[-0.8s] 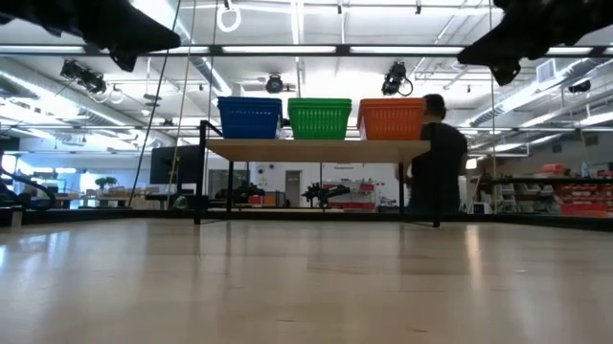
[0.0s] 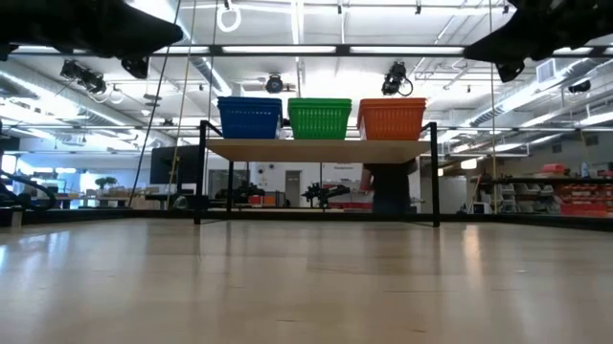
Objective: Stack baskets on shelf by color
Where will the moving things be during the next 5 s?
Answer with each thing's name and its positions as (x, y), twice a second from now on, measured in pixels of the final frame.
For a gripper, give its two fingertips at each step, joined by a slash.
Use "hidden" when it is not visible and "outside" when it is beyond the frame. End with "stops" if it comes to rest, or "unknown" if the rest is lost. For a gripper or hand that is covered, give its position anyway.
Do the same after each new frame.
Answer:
robot's left gripper: (180, 30)/(178, 27) (198, 43)/(197, 41) (196, 35)/(195, 33) (196, 37)/(195, 36) (196, 38)/(195, 37) (195, 37)/(194, 36) (181, 31)/(180, 30) (162, 50)/(161, 50) (154, 49)/(154, 48) (155, 73)/(154, 72) (155, 81)/(155, 81)
robot's right gripper: (464, 55)/(463, 55) (417, 63)/(417, 63) (392, 97)/(392, 97) (397, 107)/(397, 107) (405, 114)/(405, 114) (405, 109)/(405, 109) (435, 71)/(435, 71) (466, 84)/(466, 84) (480, 94)/(480, 94) (488, 92)/(488, 93) (478, 102)/(478, 102)

